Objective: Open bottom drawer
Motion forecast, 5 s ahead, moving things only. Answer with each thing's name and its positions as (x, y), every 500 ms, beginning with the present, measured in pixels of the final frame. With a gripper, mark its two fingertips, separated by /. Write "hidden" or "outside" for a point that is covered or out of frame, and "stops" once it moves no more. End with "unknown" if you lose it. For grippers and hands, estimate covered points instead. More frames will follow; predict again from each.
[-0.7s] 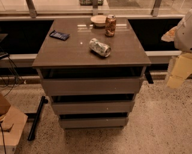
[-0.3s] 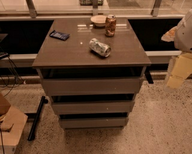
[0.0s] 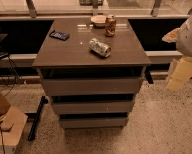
robot gripper: (163, 39)/(167, 93) (152, 51)/(153, 105) (143, 63)/(143, 111) (135, 77)/(133, 115) (131, 85)/(127, 120) (127, 91)/(121, 125) (124, 99)/(117, 131) (124, 107)/(115, 135) (125, 112)/(115, 137) (124, 114)/(113, 137) (121, 115)/(109, 137)

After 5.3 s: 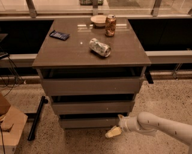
gray drawer: (94, 121) (94, 121) (94, 121) (94, 121) (94, 121) (94, 122) (94, 125) (94, 126) stops
robot gripper: (118, 115)/(106, 136) (118, 115)/(106, 133) (119, 115)/(106, 131) (119, 114)/(106, 128) (118, 114)/(107, 125) (116, 115)/(107, 123) (114, 118)/(107, 126) (114, 120)/(106, 129) (116, 119)/(104, 133) (114, 124)/(103, 140) (113, 127)/(105, 140)

